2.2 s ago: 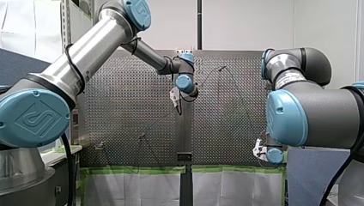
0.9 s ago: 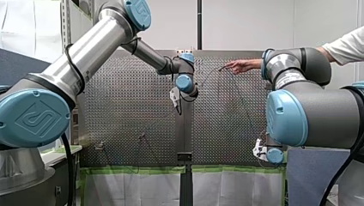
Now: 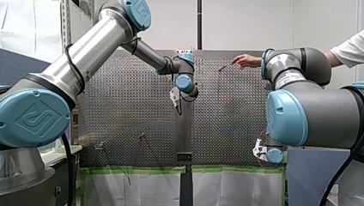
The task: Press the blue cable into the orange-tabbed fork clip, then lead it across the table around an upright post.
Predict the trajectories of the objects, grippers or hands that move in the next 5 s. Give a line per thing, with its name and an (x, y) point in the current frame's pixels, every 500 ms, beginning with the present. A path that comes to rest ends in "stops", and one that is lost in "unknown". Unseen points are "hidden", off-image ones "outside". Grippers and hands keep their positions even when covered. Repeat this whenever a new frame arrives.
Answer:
blue cable: (188, 107) (190, 172) (183, 185) (185, 184) (182, 184) (182, 185) (183, 185) (182, 186) (181, 188) stops
robot's left gripper: (195, 92) (195, 92) (195, 92) (195, 92) (195, 92) (195, 92) (195, 92) (194, 93) (192, 108) stops
robot's right gripper: (273, 155) (273, 155) (273, 155) (273, 155) (273, 155) (273, 155) (273, 155) (273, 155) (262, 166) stops

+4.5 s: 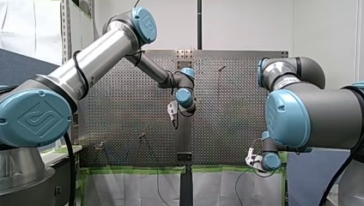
blue cable: (180, 189) (180, 189) (180, 189) (180, 189) (180, 189) (181, 187) (183, 185) (183, 184) (181, 180) stops
robot's left gripper: (192, 109) (192, 109) (192, 109) (192, 109) (192, 109) (202, 98) (202, 89) (203, 81) (206, 75) (209, 70) (211, 61)
robot's right gripper: (262, 167) (262, 167) (262, 167) (262, 167) (262, 167) (270, 166) (271, 157) (271, 156) (269, 139) (265, 135) (263, 136)

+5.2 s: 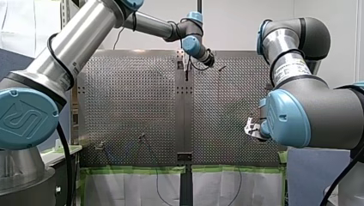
robot's left gripper: (212, 61) (210, 65) (203, 41) (202, 44) (202, 46) (201, 47) (201, 48) (203, 47) (206, 47) (199, 48) (201, 46)

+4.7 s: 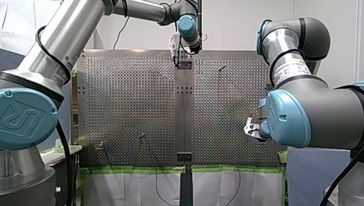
blue cable: (180, 179) (180, 177) (181, 172) (182, 167) (184, 161) (185, 155) (185, 152) (184, 149) (183, 148) stops
robot's left gripper: (196, 48) (210, 52) (218, 63) (217, 64) (216, 65) (215, 67) (218, 61) (219, 61) (220, 61) (221, 67) (219, 64)
robot's right gripper: (262, 136) (261, 132) (255, 116) (256, 105) (254, 94) (254, 76) (252, 67) (247, 60) (244, 57) (242, 52) (241, 51)

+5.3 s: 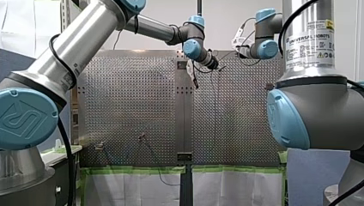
blue cable: (181, 145) (179, 143) (179, 140) (178, 138) (177, 135) (178, 137) (179, 138) (181, 136) (182, 133) (183, 129) (184, 126)
robot's left gripper: (216, 65) (213, 66) (212, 62) (207, 55) (204, 55) (204, 67) (207, 70) (207, 79) (208, 80) (203, 80) (203, 80)
robot's right gripper: (241, 51) (240, 51) (240, 45) (241, 44) (244, 53) (246, 63) (249, 75) (252, 89) (250, 106) (247, 117) (248, 127)

